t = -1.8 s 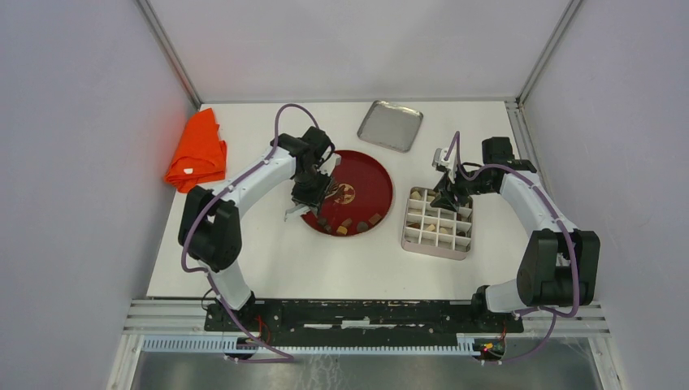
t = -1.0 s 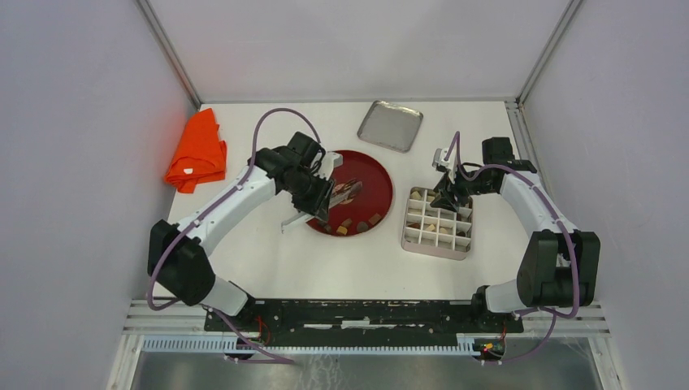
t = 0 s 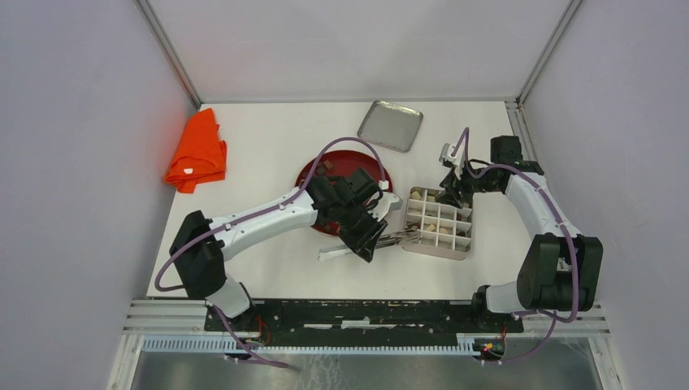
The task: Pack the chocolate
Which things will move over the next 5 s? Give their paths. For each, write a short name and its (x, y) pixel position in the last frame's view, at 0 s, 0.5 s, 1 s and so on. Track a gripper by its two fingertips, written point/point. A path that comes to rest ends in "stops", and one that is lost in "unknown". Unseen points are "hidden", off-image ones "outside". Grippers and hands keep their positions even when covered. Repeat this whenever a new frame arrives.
metal tongs with white handle: (370, 243) (370, 241) (371, 241) (372, 239) (337, 219) (306, 200) (303, 203) stops
robot's left gripper: (365, 254)/(370, 259) (365, 252)/(371, 258) (364, 251)/(371, 258) (367, 249)/(374, 255) (343, 218)/(350, 222) (303, 211)/(312, 213) (296, 213)/(306, 216) stops

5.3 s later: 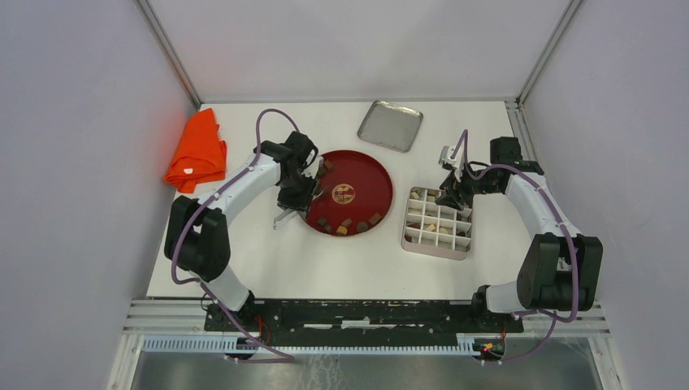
metal tongs with white handle: (300, 206) (300, 206) (300, 204) (306, 206) (336, 219) (369, 243) (384, 248) (392, 247) (391, 247) (390, 247) (379, 233)
dark chocolate piece: (318, 189) (318, 189) (319, 187) (334, 186) (379, 197) (416, 228) (428, 236) (431, 235) (429, 235) (426, 237) (425, 240)
robot's left gripper: (296, 215)/(306, 218) (296, 215)/(306, 218) (297, 213)/(306, 216) (302, 218)/(312, 221) (332, 224)/(339, 229) (367, 252)/(372, 259) (381, 257)/(387, 265) (385, 254)/(391, 262) stops
robot's right gripper: (436, 201)/(440, 188) (436, 201)/(440, 188) (436, 201)/(440, 188) (436, 202)/(439, 188) (437, 198)/(441, 185) (448, 188)/(455, 176) stops

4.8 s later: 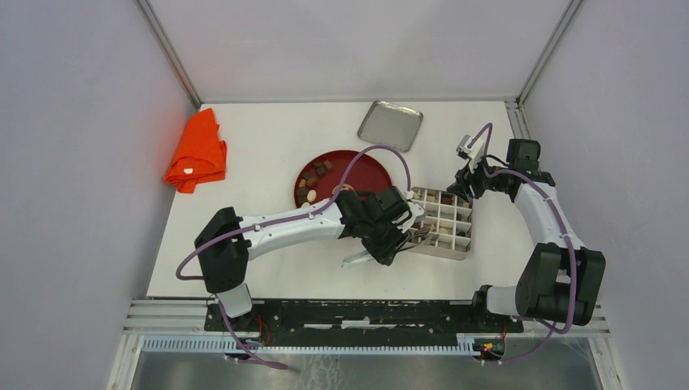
metal tongs with white handle: (390, 247) (357, 207) (315, 186) (316, 175) (319, 173) (323, 172) (329, 172) (330, 174) (331, 176) stops
robot's left gripper: (383, 255)/(390, 263) (353, 216)/(361, 221) (312, 194)/(322, 196) (317, 184)/(326, 183) (324, 193)/(332, 190) (326, 188)/(335, 184) (333, 186)/(342, 182) (332, 187)/(342, 183) (332, 189)/(342, 185) stops

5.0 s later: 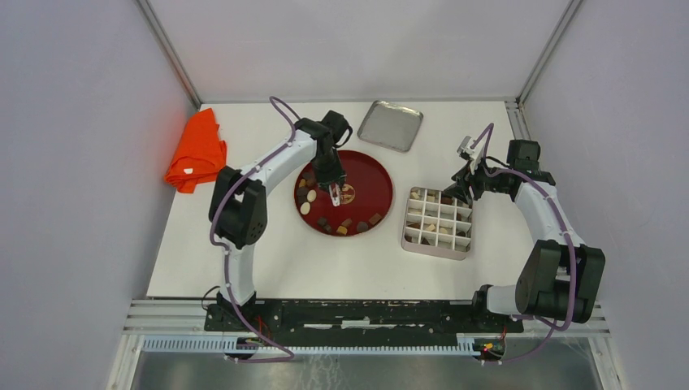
metal tongs with white handle: (331, 180) (325, 185) (319, 198) (323, 209) (345, 231) (383, 251) (402, 250) stops
brown square chocolate: hidden hidden (325, 171) (346, 174) (384, 201) (431, 234) (450, 238) (446, 237) (444, 235) (444, 236) (445, 241)
robot's left gripper: (332, 193)/(340, 190) (329, 200)/(338, 197) (320, 209)/(329, 207) (318, 218)/(325, 219) (344, 237)/(349, 241) (380, 263)/(383, 270) (396, 258)/(400, 265) stops
robot's right gripper: (445, 190)/(452, 178) (445, 190)/(452, 178) (446, 192)/(453, 179) (448, 192)/(454, 180) (457, 189)/(465, 177) stops

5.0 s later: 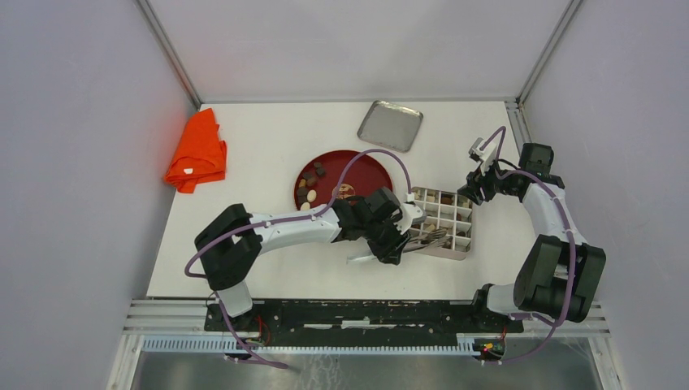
metal tongs with white handle: (398, 247) (403, 242) (378, 228) (358, 223) (354, 225) (351, 225) (345, 224) (340, 221) (321, 223) (315, 223) (319, 228)
compartment tin box: (437, 223) (437, 223) (437, 223) (437, 223) (438, 223) (443, 217) (444, 195) (440, 207) (433, 227) stops
small brown chocolate: hidden hidden (410, 238) (410, 238) (411, 238) (416, 236) (415, 219) (413, 231) (407, 247) stops
dark chocolate piece: hidden hidden (425, 240) (425, 240) (426, 240) (431, 238) (431, 220) (428, 231) (422, 249) stops
brown square chocolate: (445, 241) (445, 245) (445, 245) (445, 245) (446, 245) (450, 240) (450, 220) (447, 231) (442, 250) stops
robot's left gripper: (394, 254)/(399, 262) (398, 250)/(402, 258) (373, 237)/(377, 242) (356, 231)/(360, 235) (353, 233)/(357, 237) (350, 232)/(355, 236) (344, 230)/(349, 234) (339, 227)/(344, 231) (321, 231)/(326, 234) (314, 232)/(319, 235) (316, 237)/(325, 242)
robot's right gripper: (458, 190)/(467, 179) (456, 198)/(464, 186) (451, 190)/(454, 173) (445, 194)/(446, 179) (443, 193)/(444, 188) (447, 188)/(447, 188) (452, 158)/(452, 158) (444, 176)/(444, 176) (435, 201)/(435, 197) (439, 191)/(442, 175) (436, 201)/(439, 184)

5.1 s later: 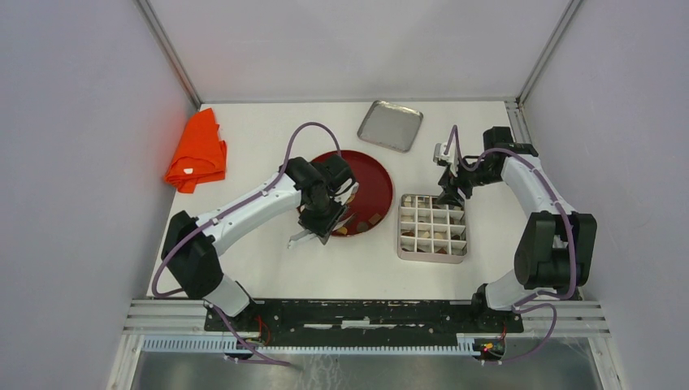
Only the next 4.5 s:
metal tongs with white handle: (321, 229) (321, 230) (321, 230) (321, 228) (320, 226) (329, 219) (364, 230) (404, 248) (417, 253) (418, 254)
small brown chocolate: (347, 223) (347, 223) (346, 222) (346, 219) (346, 215) (362, 198) (405, 209) (452, 232) (465, 241) (463, 244)
robot's left gripper: (316, 236)/(325, 242) (315, 236)/(324, 242) (316, 237)/(324, 243) (316, 238)/(324, 243) (316, 233)/(323, 238) (322, 224)/(329, 229) (366, 243)/(371, 249) (404, 261)/(408, 267) (412, 261)/(416, 267) (412, 262)/(416, 268)
robot's right gripper: (436, 201)/(438, 184) (436, 203)/(437, 186) (435, 204)/(437, 187) (436, 205)/(437, 188) (436, 205)/(438, 188) (439, 201)/(442, 185) (454, 182)/(464, 169) stops

